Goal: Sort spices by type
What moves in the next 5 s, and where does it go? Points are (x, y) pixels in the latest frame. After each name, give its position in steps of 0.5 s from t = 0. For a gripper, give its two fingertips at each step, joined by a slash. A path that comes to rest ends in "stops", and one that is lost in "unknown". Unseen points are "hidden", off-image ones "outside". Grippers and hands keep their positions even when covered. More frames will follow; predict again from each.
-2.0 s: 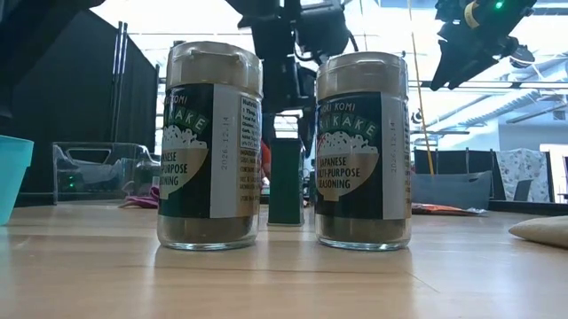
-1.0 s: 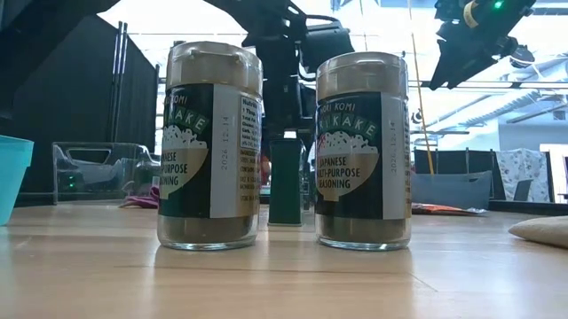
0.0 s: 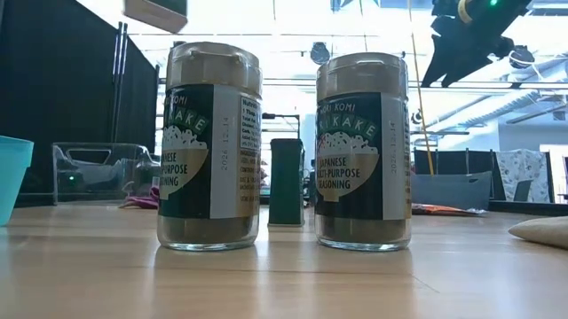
green spice tin: (156, 5) (5, 19) hidden hidden hidden hidden hidden hidden hidden hidden hidden
robot's left gripper: outside outside outside outside outside outside outside outside (1, 82)/outside outside outside
robot's right gripper: (425, 84)/(443, 85) (417, 79)/(436, 82) (417, 79)/(435, 82) (417, 79)/(435, 81) (417, 79)/(435, 81) (417, 79)/(435, 81) (417, 79)/(435, 81) (416, 78)/(434, 81) (415, 78)/(433, 80) (409, 86)/(427, 86) (408, 86)/(426, 86)

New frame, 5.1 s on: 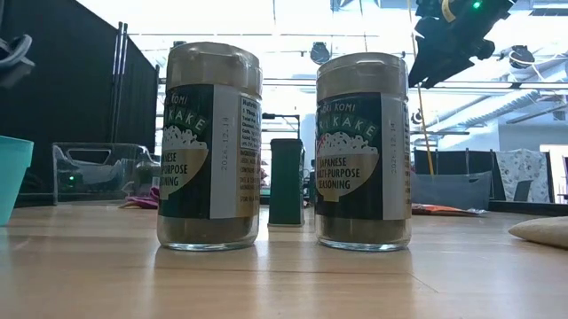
robot's left gripper: outside outside (185, 65)/(184, 65) (236, 22)/(236, 22) (236, 51)/(236, 52) (228, 49)/(227, 49) (223, 64)/(223, 64) (170, 33)/(169, 33) (176, 23)/(176, 23) stops
robot's right gripper: (408, 85)/(426, 86) (402, 83)/(420, 84) (366, 80)/(383, 88) (350, 109)/(371, 117) (412, 157)/(436, 157) (437, 175)/(445, 167) (453, 186)/(446, 174) (451, 186)/(439, 174) (443, 186)/(439, 174) (440, 187)/(441, 177) (431, 195)/(431, 185)

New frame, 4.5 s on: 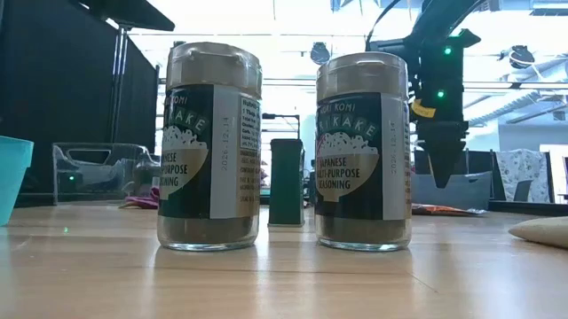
orange spice packet: (442, 210) (442, 210) (442, 210) (436, 204) hidden hidden hidden (438, 147) (443, 152) (447, 158) (448, 170)
robot's right gripper: (440, 187)/(441, 177) (431, 195)/(431, 185) (450, 219)/(451, 210) (446, 213)/(446, 213) (410, 164)/(410, 164) (381, 107)/(382, 107) (426, 125)/(427, 125) (448, 157)/(449, 157) stops

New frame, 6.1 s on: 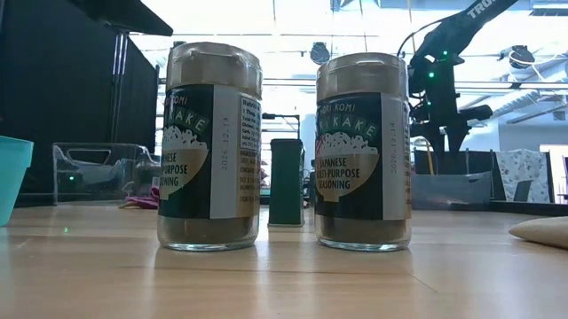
robot's left gripper: (174, 30)/(174, 30) (174, 30)/(174, 30) (174, 30)/(174, 30) (175, 29)/(175, 28) (183, 13)/(183, 13) (203, 4)/(203, 4) (225, 33)/(225, 32) (223, 14)/(223, 12) (229, 22)/(229, 21) outside (182, 17)/outside
robot's right gripper: (443, 160)/(453, 157) (438, 159)/(448, 156) (408, 132)/(416, 130) (361, 86)/(365, 89) (357, 37)/(356, 42) (362, 13)/(361, 16) (378, 41)/(376, 41) (384, 31)/(384, 32) (394, 33)/(393, 34) stops

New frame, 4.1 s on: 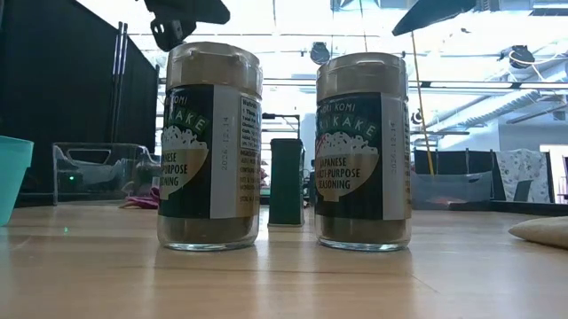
glass furikake seasoning jar: (211, 147) (211, 147) (211, 147) (211, 147) (211, 147) (215, 146) (215, 141) (213, 143) (213, 147) (213, 147) (203, 133)
robot's left gripper: (229, 19)/(229, 18) outside (180, 31)/outside (217, 72)/(196, 1) (224, 81)/(205, 22) (227, 104)/(210, 56) (241, 102)/(219, 50) (239, 97)/(216, 45) (236, 80)/(213, 20) (244, 92)/(210, 53) (247, 115)/(216, 81)

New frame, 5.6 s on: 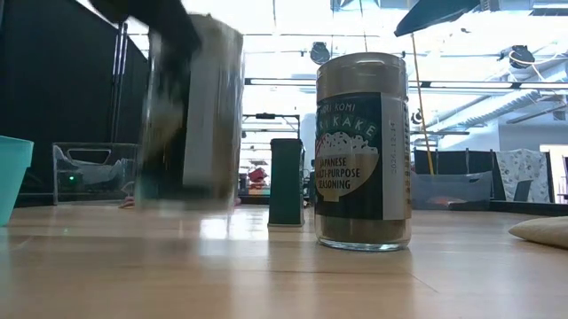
glass furikake seasoning jar: (191, 115) (274, 33) (314, 26) (345, 5) (351, 0) (358, 0) (398, 0) hidden hidden hidden hidden
robot's left gripper: (233, 87)/(205, 51) outside (303, 10)/outside outside outside outside outside outside outside outside outside
robot's right gripper: (397, 31)/(397, 33) (386, 8)/(385, 13) outside/(358, 18) (343, 10)/(341, 30) (332, 12)/(330, 25) (347, 13)/(344, 28) (387, 6)/(380, 22) outside outside outside outside

